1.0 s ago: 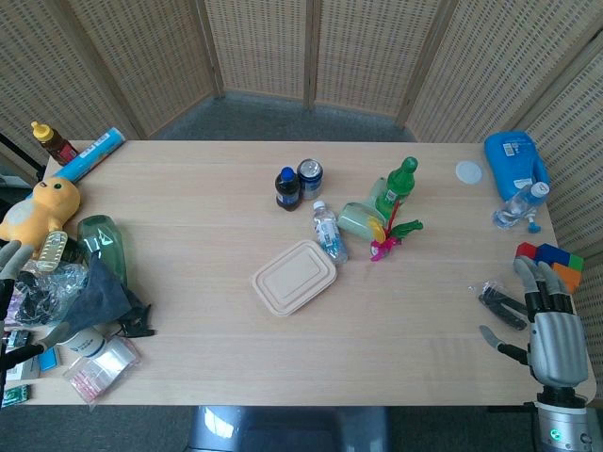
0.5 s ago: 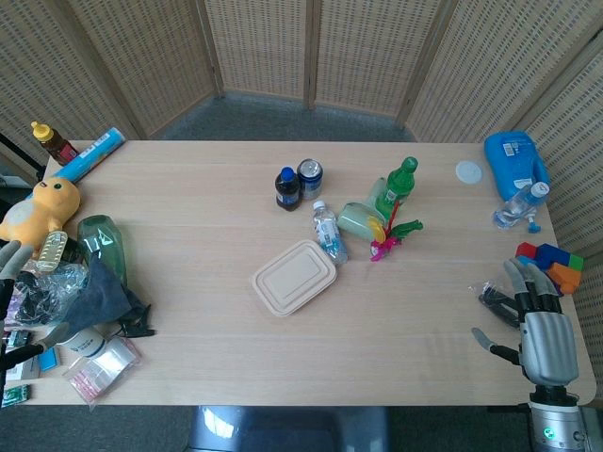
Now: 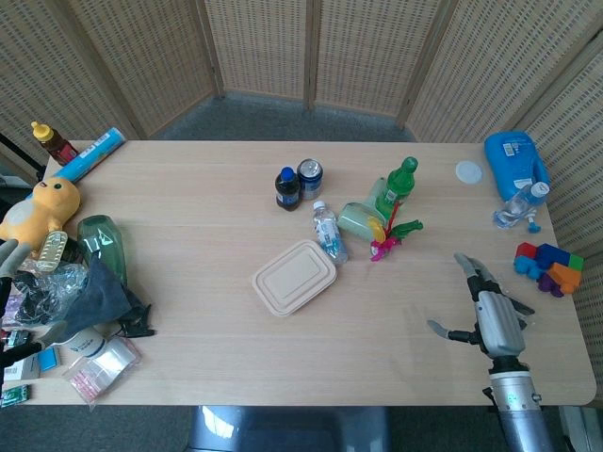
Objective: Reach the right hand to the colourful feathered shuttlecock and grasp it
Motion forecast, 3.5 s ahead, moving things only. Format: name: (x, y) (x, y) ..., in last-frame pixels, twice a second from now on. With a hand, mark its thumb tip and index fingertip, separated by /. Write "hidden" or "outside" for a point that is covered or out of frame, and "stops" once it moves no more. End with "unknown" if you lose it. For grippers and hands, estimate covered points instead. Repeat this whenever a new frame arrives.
colourful feathered shuttlecock: (389, 235) (389, 235) (389, 235) (389, 235) (389, 235) (387, 234) (388, 234) (390, 250)
right robot hand: (429, 321)/(456, 254) (384, 298)/(412, 241) (384, 278)/(416, 233) (382, 268)/(414, 232) (373, 260)/(405, 230) (369, 247)/(400, 217) (371, 250)/(395, 221) (384, 250)/(396, 239)

